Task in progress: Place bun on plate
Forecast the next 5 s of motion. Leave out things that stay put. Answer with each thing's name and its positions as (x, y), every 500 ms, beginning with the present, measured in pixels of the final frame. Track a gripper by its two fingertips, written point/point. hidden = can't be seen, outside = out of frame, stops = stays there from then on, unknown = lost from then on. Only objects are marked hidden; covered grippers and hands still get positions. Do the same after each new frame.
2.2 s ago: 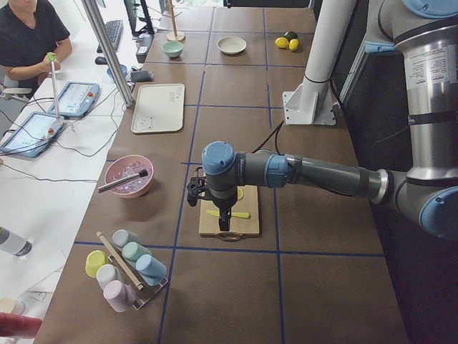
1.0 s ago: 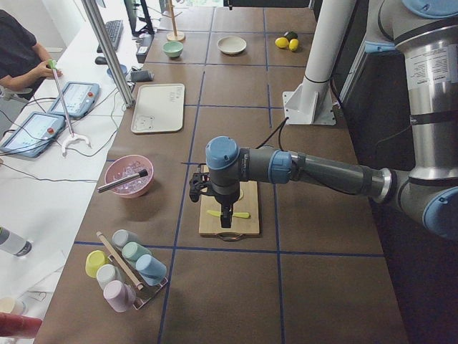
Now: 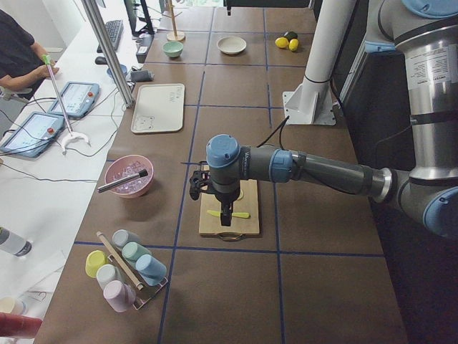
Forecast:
cream round plate: (231, 45) (231, 45) (231, 45) (231, 45) (229, 46) (228, 47) (219, 54) (219, 76) (220, 93) (221, 101) (222, 102)
robot's left gripper: (228, 223)/(231, 199) (228, 223)/(231, 199) (228, 223)/(231, 199) (228, 223)/(231, 199) (228, 222)/(230, 198) (227, 219)/(230, 195) (227, 218)/(230, 194) (226, 217)/(230, 194) (226, 217)/(230, 193) stops
robot's right gripper: (230, 17)/(229, 11) (229, 26)/(229, 21) (229, 36)/(230, 31) (231, 40)/(232, 35) (233, 41)/(233, 39) (231, 40)/(231, 39) (223, 48)/(223, 48) (224, 75)/(224, 74) (225, 91)/(225, 91) (227, 94)/(227, 93) (226, 94)/(228, 93)

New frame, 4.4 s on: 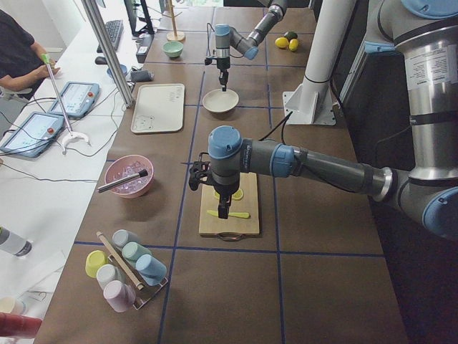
robot's left gripper: (224, 215)/(229, 192) (224, 215)/(228, 191) (223, 214)/(228, 191) (222, 202)/(229, 180) (221, 173)/(232, 156) (218, 177)/(230, 163) (221, 175)/(230, 161) (224, 177)/(233, 164) (225, 179)/(234, 167) (228, 176)/(232, 170) (228, 163)/(230, 159)
robot's right gripper: (227, 93)/(227, 93) (227, 94)/(227, 93) (220, 82)/(224, 78) (210, 47)/(215, 45) (215, 40)/(218, 37) (217, 40)/(218, 36) (220, 31)/(220, 25) stops

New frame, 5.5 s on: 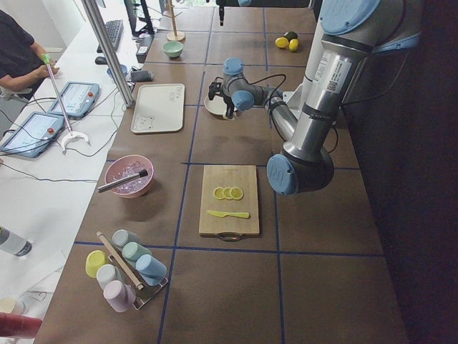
small white bun: (229, 115) (227, 109) (226, 103) (225, 100) (225, 100) hidden hidden hidden hidden hidden (225, 100)
robot's left gripper: (230, 120)/(231, 116) (230, 100)/(231, 97) (225, 101)/(226, 98) (226, 103)/(227, 100) (226, 105)/(227, 99) (225, 103)/(226, 94) (219, 110)/(221, 99) (208, 139)/(216, 127) (191, 206)/(201, 185) (190, 240)/(196, 215) (189, 245)/(195, 220)
robot's right gripper: (223, 27)/(223, 21) (223, 27)/(223, 21) (224, 27)/(223, 21) (224, 26)/(224, 21) (224, 26)/(224, 21) (224, 27)/(224, 21) (224, 26)/(224, 20) (226, 22)/(225, 16) (228, 20)/(227, 14) (231, 16)/(229, 10) (231, 15)/(229, 9)

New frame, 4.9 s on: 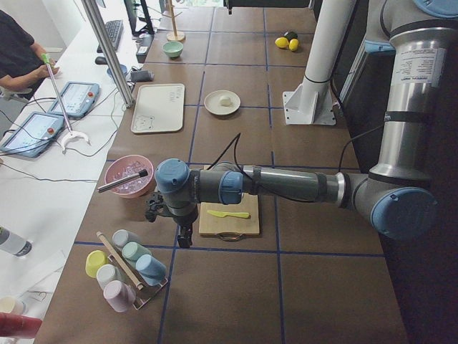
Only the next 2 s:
robot's left gripper: (189, 245)/(194, 220) (195, 244)/(199, 219) (201, 247)/(205, 222) (203, 245)/(207, 220) (202, 243)/(206, 218)

